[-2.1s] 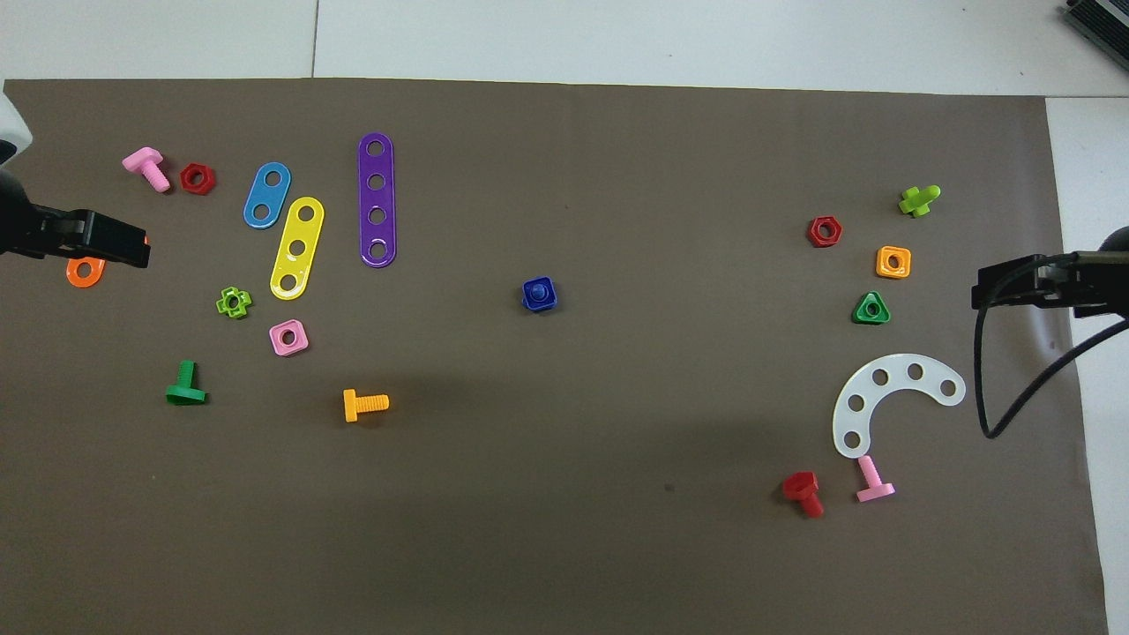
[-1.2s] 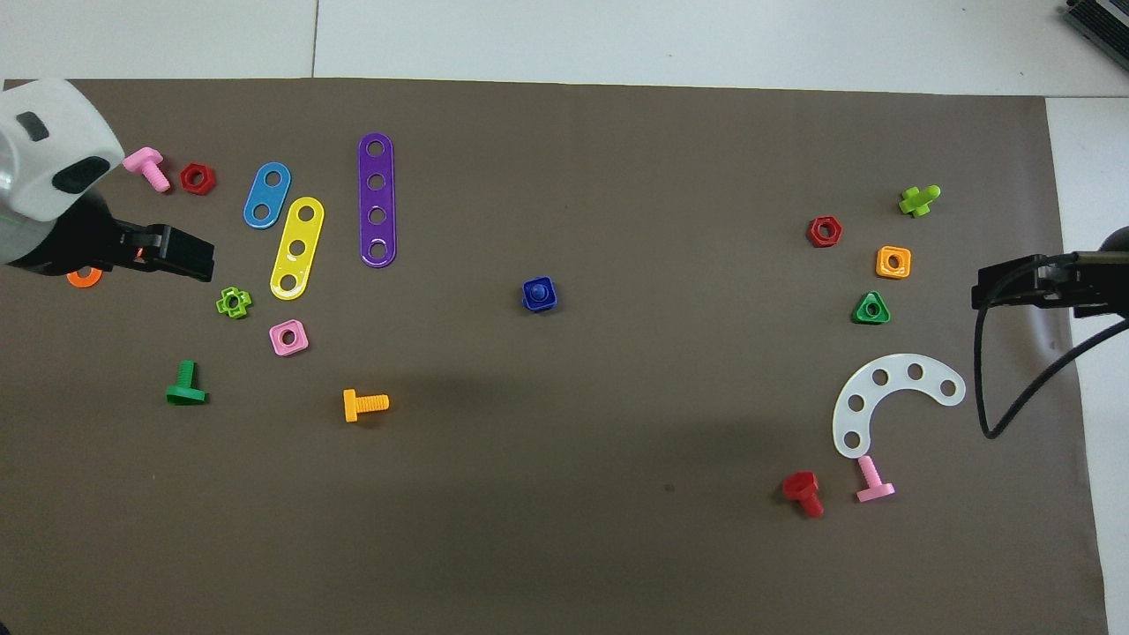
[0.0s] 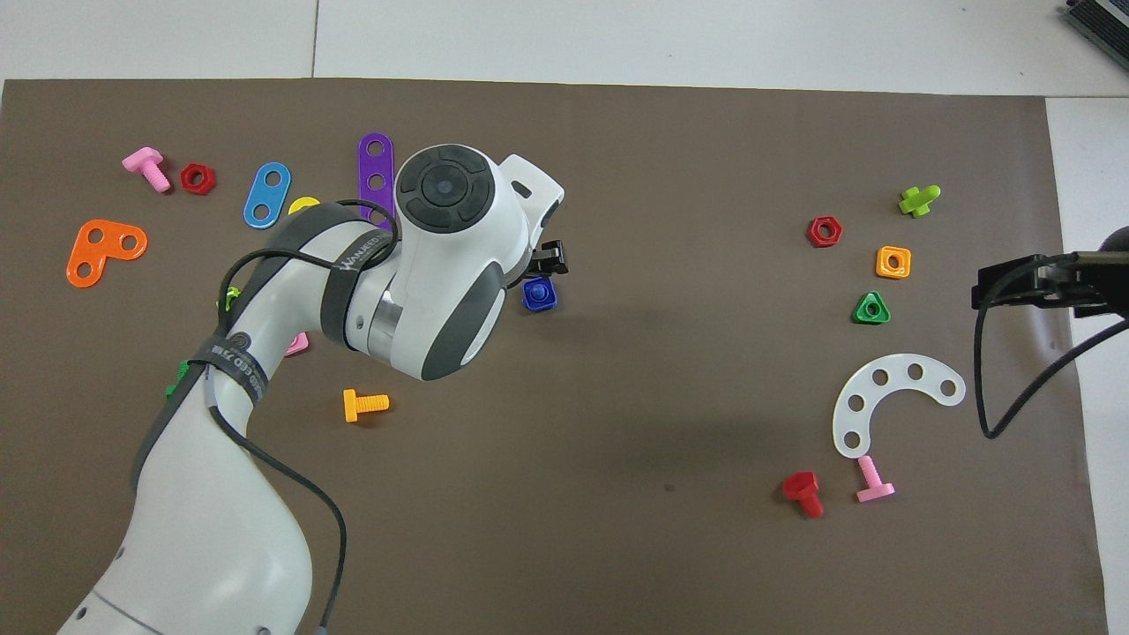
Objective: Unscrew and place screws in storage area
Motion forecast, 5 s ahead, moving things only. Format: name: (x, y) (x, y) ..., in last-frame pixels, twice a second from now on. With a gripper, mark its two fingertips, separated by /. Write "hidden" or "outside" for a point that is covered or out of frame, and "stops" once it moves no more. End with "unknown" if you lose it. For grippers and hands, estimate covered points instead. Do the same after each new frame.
blue square nut: (540, 295) (540, 295) hidden hidden hidden hidden hidden hidden (434, 236) (347, 264) (346, 285)
robot's left gripper: (540, 270)/(477, 279) (556, 269)/(501, 277) (564, 291)/(514, 296) (560, 292)/(515, 297) (557, 293)/(517, 297) (552, 295)/(522, 298) (550, 300)/(520, 304) (550, 280)/(518, 285) (441, 221)/(407, 225) (351, 273)/(320, 270) (351, 282)/(319, 279)
robot's right gripper: (1077, 304)/(980, 296) (1077, 304)/(980, 296) (1077, 304)/(980, 296) (1077, 304)/(980, 296) (1077, 304)/(980, 296) (1077, 304)/(980, 296) (1077, 304)/(980, 296) (1077, 304)/(980, 296) (1077, 304)/(980, 296) (1078, 310)/(981, 303) (914, 281)/(829, 277)

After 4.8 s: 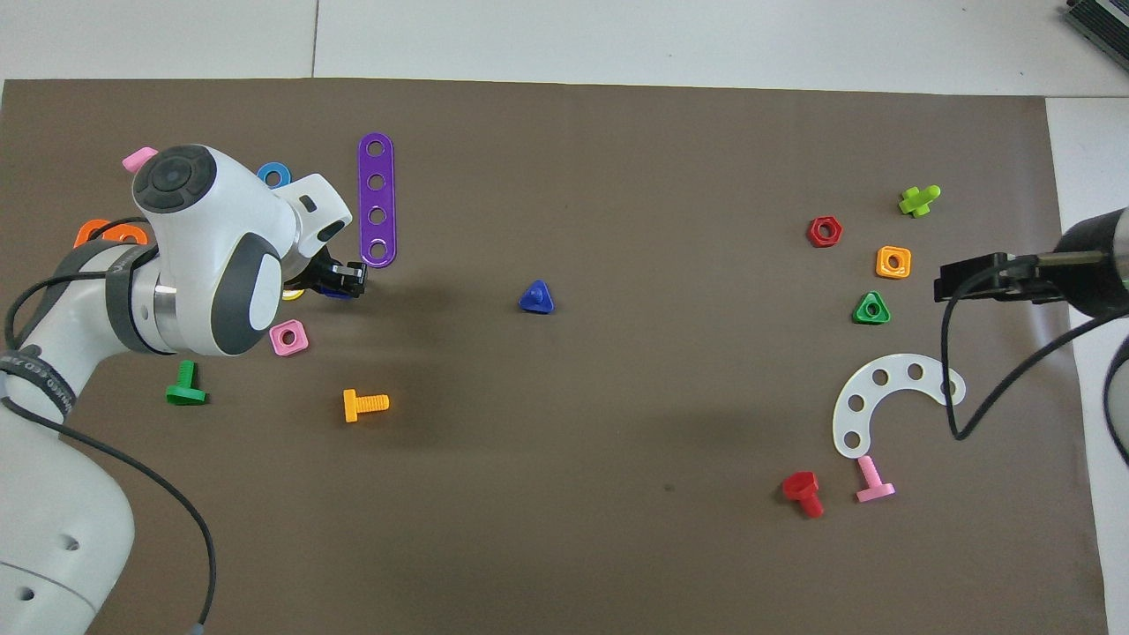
blue triangular-head screw: (536, 298) (536, 298) (536, 298) hidden hidden hidden hidden (702, 224) (801, 263) (836, 302) (836, 316)
robot's left gripper: (353, 287)/(322, 284) (338, 268)/(284, 264) (275, 255)/(202, 253) (138, 265)/(40, 264) (119, 278)/(17, 280) (106, 279)/(4, 284) stops
robot's right gripper: (1031, 290)/(939, 289) (779, 270)/(704, 258) (617, 267)/(551, 255) (571, 276)/(515, 276) (556, 288)/(515, 289) (554, 296)/(525, 297) (544, 293)/(532, 294) (638, 228)/(624, 227) (813, 258)/(799, 258) (847, 301)/(834, 301) (856, 307)/(822, 307)

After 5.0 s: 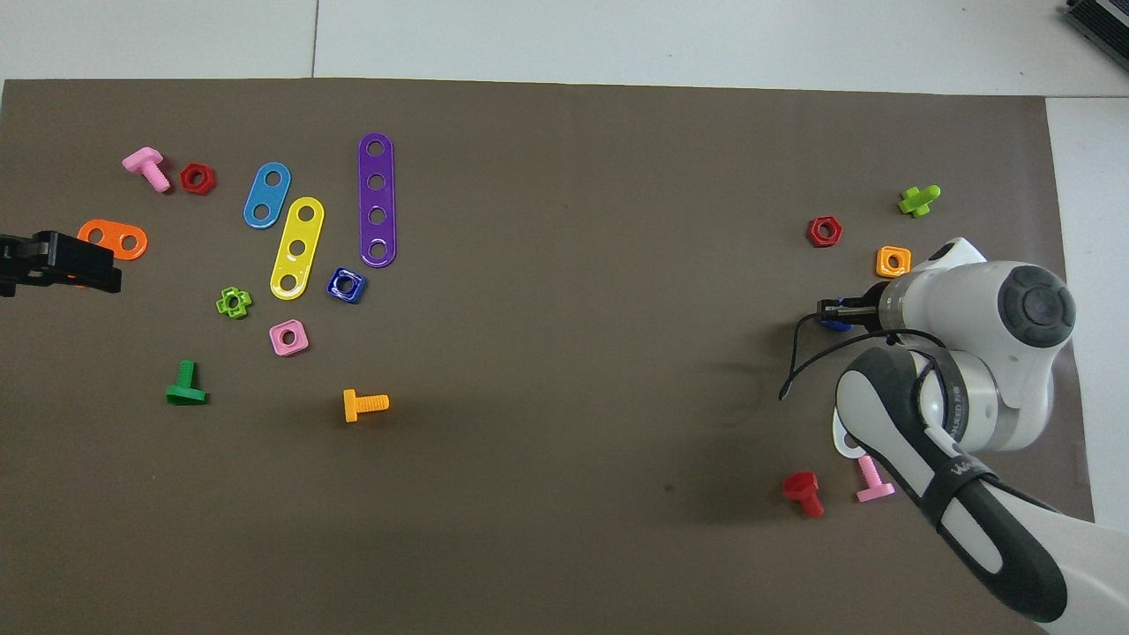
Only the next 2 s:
robot's right gripper: (854, 310)/(824, 309) (957, 257)/(882, 253) (1088, 286)/(994, 271) (1072, 302)/(980, 288) (1094, 304)/(997, 290)

